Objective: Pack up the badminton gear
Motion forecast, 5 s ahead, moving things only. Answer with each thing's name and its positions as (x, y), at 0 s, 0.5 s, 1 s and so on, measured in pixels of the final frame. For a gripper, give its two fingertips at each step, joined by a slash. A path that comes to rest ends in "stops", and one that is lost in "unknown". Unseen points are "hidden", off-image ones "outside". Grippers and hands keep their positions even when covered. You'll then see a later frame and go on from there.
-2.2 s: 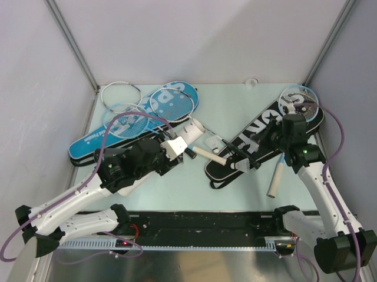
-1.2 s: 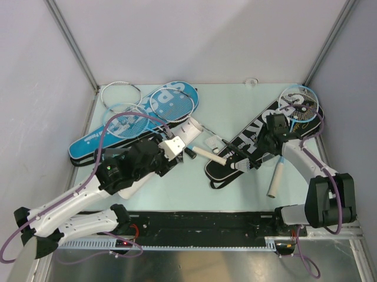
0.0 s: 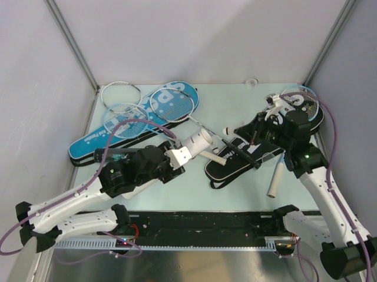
white shuttlecock: (233, 129) (225, 133) (222, 138) (219, 140) (211, 141) hidden hidden hidden hidden hidden hidden
robot's left gripper: (169, 153)/(177, 167) (170, 153)/(177, 168) (172, 152)/(178, 167) (171, 151)/(178, 166) (171, 152)/(177, 167) (169, 151)/(176, 166) (167, 149)/(174, 164) (161, 150)/(170, 164) stops
robot's right gripper: (235, 130)/(235, 130) (225, 142)/(225, 142) (218, 145)/(218, 145) (228, 138)/(228, 138) (209, 145)/(209, 145) (200, 151)/(200, 149) (211, 139)/(215, 132) (220, 123)/(229, 119) (208, 126)/(215, 120) (203, 135)/(208, 130) (207, 141)/(210, 138)

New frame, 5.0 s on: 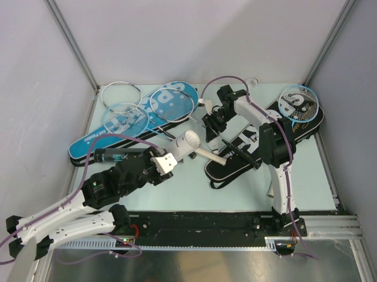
white shuttlecock: (213, 145) (215, 145) (222, 121) (218, 120) (205, 130) (196, 135) (193, 138) (190, 140) hidden hidden hidden
robot's right gripper: (207, 142)/(210, 138) (212, 141)/(212, 141) (217, 113)/(217, 113) (221, 122)/(221, 122) (202, 132)/(202, 132) (192, 139)/(192, 139) (185, 143)/(185, 143) (192, 140)/(196, 136) (211, 120)/(218, 115) (246, 93)/(256, 97) (252, 82)/(259, 89)

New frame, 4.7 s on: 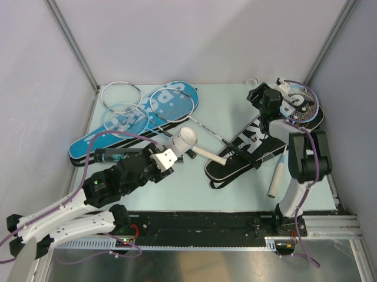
white shuttlecock: (252, 84) (252, 84) (252, 84) (252, 85) (253, 89) (255, 84) (245, 93) (230, 117) (215, 140) (206, 146) (201, 144)
robot's right gripper: (251, 92)/(259, 97) (253, 79)/(259, 85) (254, 84)/(258, 91) (253, 84)/(255, 90) (257, 86)/(257, 86) (258, 89)/(258, 89) (244, 103)/(244, 103) (230, 137)/(230, 137) (218, 149)/(218, 149) (208, 147)/(208, 147) (203, 146)/(203, 146)

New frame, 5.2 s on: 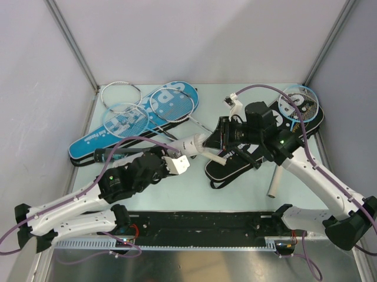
white shuttlecock tube: (157, 156) (157, 156) (157, 156) (159, 157) (161, 157) (160, 157) (155, 160) (150, 162) stops
clear round tube lid: (269, 159) hidden hidden hidden hidden hidden hidden (269, 159) (269, 159) (269, 159) (258, 151)
robot's left gripper: (160, 146)/(168, 160) (158, 146)/(165, 161) (156, 148)/(163, 162) (166, 146)/(173, 161) (168, 145)/(175, 160) (167, 145)/(175, 160) (163, 147)/(171, 161) (157, 150)/(165, 165) (160, 152)/(168, 166) stops
robot's right gripper: (203, 144)/(204, 144) (201, 145)/(201, 145) (196, 146)/(200, 145) (204, 136)/(204, 136) (197, 139)/(197, 139) (202, 138)/(208, 136) (233, 137)/(242, 139) (265, 151)/(270, 155) (262, 154)/(267, 158) (264, 153)/(264, 153) (267, 142)/(267, 142)

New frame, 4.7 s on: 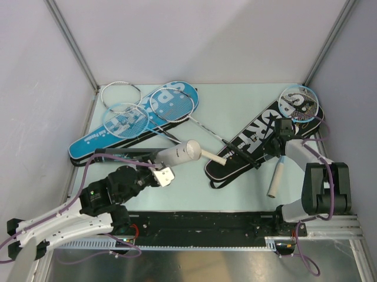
clear round tube lid: (270, 158) (247, 145) (222, 136) (211, 143) (201, 150) (208, 161) (229, 185) (236, 191) stops
robot's right gripper: (266, 151)/(266, 151) (255, 131)/(255, 131) (220, 141)/(220, 141) (203, 153)/(203, 153) (199, 155)/(199, 155) (197, 155)/(198, 154) (202, 146)/(203, 145) (224, 146)/(227, 147) (236, 182)/(248, 185) (228, 191)/(248, 191) (227, 190)/(240, 189)

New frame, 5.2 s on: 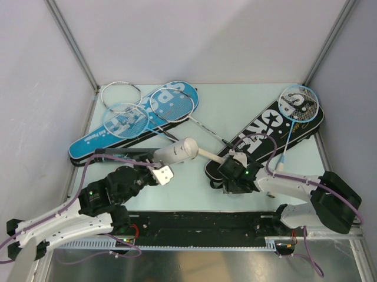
clear round tube lid: (232, 190) (224, 186) (218, 182) (226, 176) (232, 170) (232, 170) (232, 170) (232, 170) (233, 167) (226, 155) (214, 140)
robot's right gripper: (227, 190)/(240, 190) (217, 173)/(226, 176) (216, 175)/(221, 182) (222, 168)/(224, 180) (232, 161)/(231, 176) (237, 156)/(241, 158) (231, 172)/(236, 172) (226, 171)/(230, 171) (226, 171)/(226, 171) (222, 153)/(222, 153) (204, 141)/(204, 141)

